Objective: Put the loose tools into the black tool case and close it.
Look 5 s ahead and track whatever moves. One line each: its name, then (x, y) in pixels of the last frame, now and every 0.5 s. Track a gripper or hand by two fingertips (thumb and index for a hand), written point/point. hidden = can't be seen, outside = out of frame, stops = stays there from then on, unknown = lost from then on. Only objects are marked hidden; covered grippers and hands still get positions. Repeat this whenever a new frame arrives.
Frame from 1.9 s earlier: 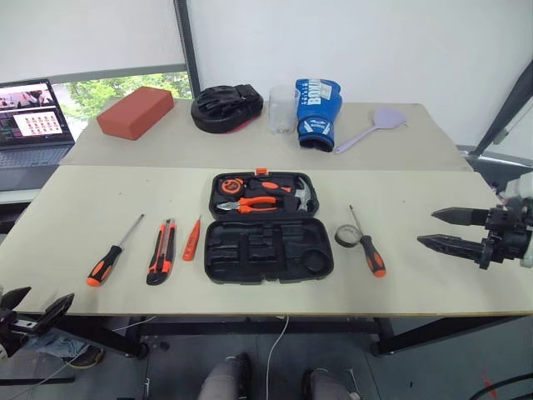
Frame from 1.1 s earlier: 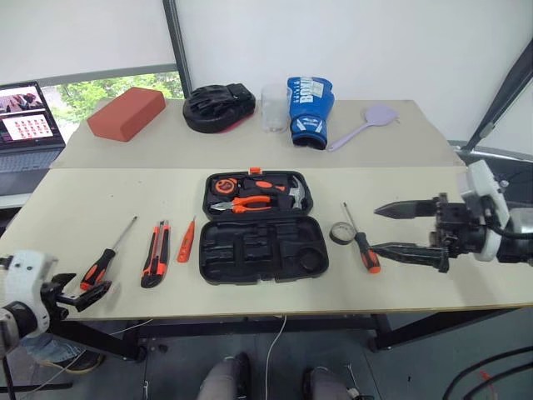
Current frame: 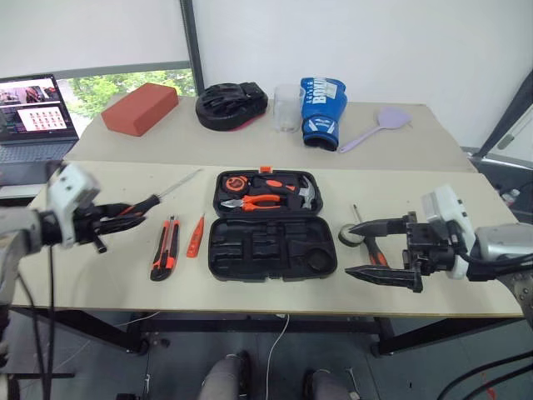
black and orange screwdriver: (150, 201) (248, 222) (252, 221) (254, 221) (255, 222) (258, 222) (261, 223) (254, 223) (250, 223) stops
black and orange screwdriver: (372, 244) (371, 243) (374, 244) (375, 244) (375, 244) (377, 245) (379, 246) (373, 245) (371, 243) (334, 198) (280, 218)
orange voltage tester pen: (197, 238) (196, 237) (200, 235) (202, 234) (202, 234) (204, 234) (207, 233) (202, 235) (198, 236) (192, 238) (193, 237)
orange and black utility knife: (166, 249) (166, 248) (170, 245) (172, 244) (173, 244) (176, 244) (179, 243) (172, 246) (168, 248) (161, 250) (162, 249)
left gripper: (133, 206)/(146, 217) (232, 222)/(236, 229) (247, 208)/(253, 221) (253, 206)/(258, 217) (256, 217)/(259, 221) (259, 217)/(262, 221) (264, 219)/(266, 223) (265, 193)/(269, 223) (258, 196)/(264, 233) (235, 204)/(242, 238) (225, 214)/(233, 246)
right gripper: (348, 230)/(344, 270) (354, 227)/(341, 264) (355, 224)/(341, 261) (354, 222)/(339, 257) (353, 221)/(338, 256) (354, 223)/(339, 257) (357, 225)/(340, 258) (391, 239)/(364, 256) (387, 251)/(365, 256) (349, 203)/(337, 213) (296, 211)/(294, 228)
human hand on the left: outside outside outside (22, 160)/(13, 154) (24, 163)/(16, 158) (28, 163)/(22, 158) (34, 164)/(28, 159) (25, 169)/(18, 165) (21, 171)/(14, 168) (12, 176)/(6, 173) (14, 175)/(7, 172)

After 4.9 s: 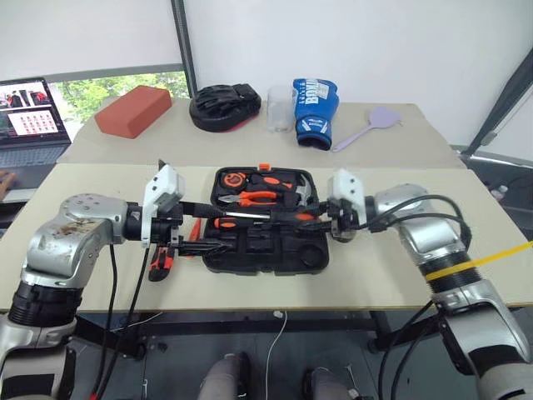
black and orange screwdriver: (280, 217) (281, 224) (278, 228) (277, 231) (275, 232) (274, 232) (280, 232) stops
left gripper: (226, 213)/(234, 246) (222, 215)/(230, 248) (223, 210)/(230, 243) (222, 208)/(229, 240) (222, 208)/(228, 242) (136, 239)/(162, 258) (115, 237)/(149, 250) (171, 226)/(193, 236) (205, 228)/(217, 233) (198, 202)/(203, 208) (193, 223)/(204, 230)
right gripper: (297, 210)/(294, 227) (293, 216)/(292, 232) (286, 208)/(288, 235) (272, 211)/(272, 223) (271, 224)/(271, 229) (271, 194)/(267, 215) (274, 193)/(266, 225) (281, 203)/(270, 237) (289, 203)/(274, 237) (292, 208)/(277, 239) (292, 210)/(277, 242)
human hand on the left: (15, 174)/(8, 171) (9, 177)/(3, 174) (7, 178)/(2, 175) (8, 178)/(3, 175) (6, 181)/(2, 178) (7, 181)/(2, 178) (18, 174)/(13, 169) (18, 172)/(13, 167) (15, 173)/(9, 169) outside outside

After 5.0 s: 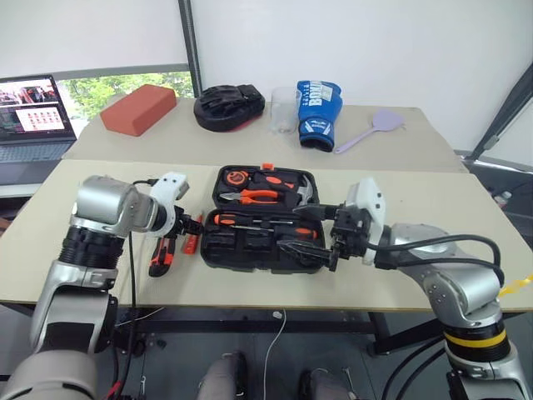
orange voltage tester pen: (194, 234) (198, 233) (173, 217) (225, 226) (245, 232) (243, 235) (247, 235) (247, 236) (246, 237) (244, 238) (239, 240)
orange and black utility knife: (164, 245) (170, 243) (143, 244) (151, 241) (152, 240) (149, 241) (152, 239) (152, 239) (150, 241) (149, 244) (143, 249)
left gripper: (193, 223)/(204, 230) (196, 227)/(206, 232) (174, 212)/(181, 217) (220, 221)/(226, 229) (239, 226)/(242, 238) (248, 213)/(247, 235) (250, 220)/(251, 229) (249, 230)/(251, 234) (249, 233)/(250, 236) (248, 234)/(250, 238) (229, 236)/(232, 241)
right gripper: (292, 210)/(277, 242) (291, 212)/(276, 245) (298, 228)/(290, 266) (298, 234)/(289, 273) (296, 235)/(286, 274) (295, 233)/(283, 272) (297, 233)/(286, 272) (297, 232)/(286, 270) (297, 229)/(286, 268) (297, 227)/(285, 266) (289, 226)/(279, 264)

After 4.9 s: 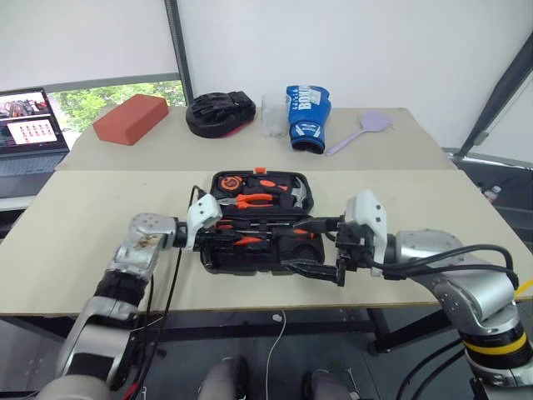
orange and black utility knife: (142, 249) (144, 249) (147, 249) (176, 253) (216, 257) (248, 260) stops
left gripper: (241, 235)/(242, 238) (181, 238)/(193, 250) (121, 241)/(143, 261) (160, 243)/(175, 263) (204, 248)/(212, 268) (241, 253)/(243, 273) (249, 246)/(250, 268) (250, 243)/(252, 260) (249, 250)/(251, 260) (250, 233)/(252, 256) (251, 216)/(254, 252)
right gripper: (292, 225)/(281, 263) (278, 228)/(270, 267) (263, 231)/(260, 272) (272, 234)/(267, 275) (284, 236)/(277, 277) (294, 239)/(286, 279) (297, 239)/(288, 279) (297, 239)/(287, 278) (303, 237)/(293, 273) (319, 234)/(310, 266) (336, 232)/(327, 258)

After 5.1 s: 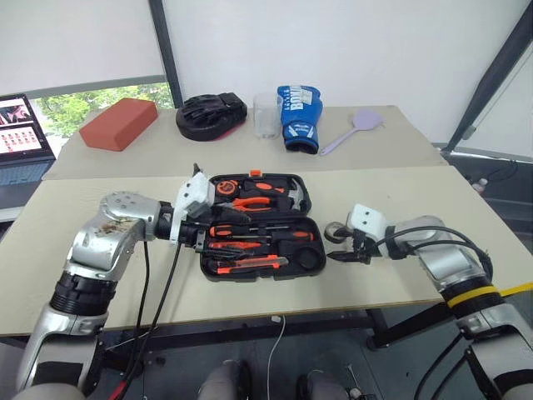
black tool case: (261, 228) (263, 228) (265, 228) (263, 231) (262, 236) (261, 242) (260, 243) (259, 243) (261, 241) (267, 228) (271, 236)
black and orange screwdriver: (243, 230) (244, 230) (245, 229) (244, 232) (242, 238) (241, 243) (240, 244) (239, 245) (241, 244) (247, 239) hidden
black and orange screwdriver: (277, 237) (279, 236) (280, 236) (279, 239) (279, 244) (279, 251) (278, 251) (278, 251) (279, 250) (285, 244) hidden
orange voltage tester pen: (236, 245) (238, 245) (240, 245) (238, 249) (235, 254) (233, 262) (233, 262) (232, 263) (234, 261) (242, 256) (243, 257)
orange and black utility knife: (247, 264) (248, 264) (250, 263) (249, 267) (248, 274) (247, 282) (246, 282) (245, 283) (247, 282) (255, 275) (255, 275)
roll of black tape: (336, 233) (325, 244) (314, 256) (310, 262) (310, 267) (310, 276) (309, 276) (309, 277) (311, 276) (319, 266) (320, 268)
left gripper: (252, 218)/(254, 252) (246, 223)/(248, 258) (241, 228)/(241, 264) (229, 236)/(229, 264) (212, 248)/(212, 263) (197, 260)/(197, 265) (203, 240)/(203, 245) (208, 220)/(208, 225) (210, 205)/(210, 209) (207, 198)/(207, 203) (193, 216)/(202, 229)
right gripper: (334, 233)/(326, 255) (321, 244)/(316, 265) (309, 254)/(306, 275) (310, 254)/(309, 271) (318, 250)/(318, 261) (324, 252)/(325, 257) (315, 234)/(315, 238) (305, 216)/(306, 220) (307, 202)/(307, 206) (321, 192)/(321, 196) (335, 208)/(330, 221)

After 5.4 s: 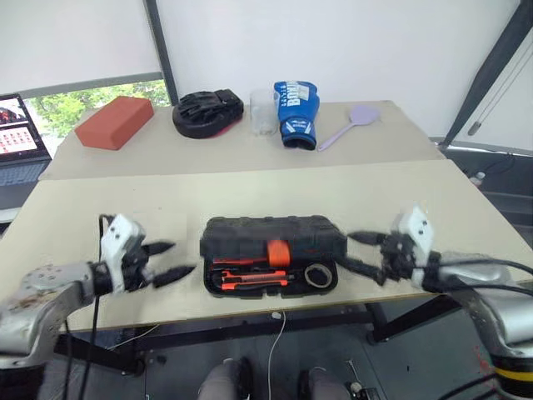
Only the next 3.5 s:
black tool case: (272, 255) (280, 260) (277, 251) (275, 248) (272, 251) (269, 253) (266, 253) (261, 254)
left gripper: (176, 243)/(197, 267) (182, 212)/(194, 232) (218, 232)/(219, 239) (248, 235)/(249, 241) (260, 236)/(262, 241) (268, 238)/(269, 242) (265, 237)/(265, 245) (202, 238)/(205, 265)
right gripper: (347, 235)/(335, 258) (345, 294)/(345, 312) (327, 263)/(327, 268) (323, 269)/(324, 272) (314, 272)/(315, 276) (303, 267)/(303, 272) (304, 247)/(303, 254) (366, 243)/(361, 268)

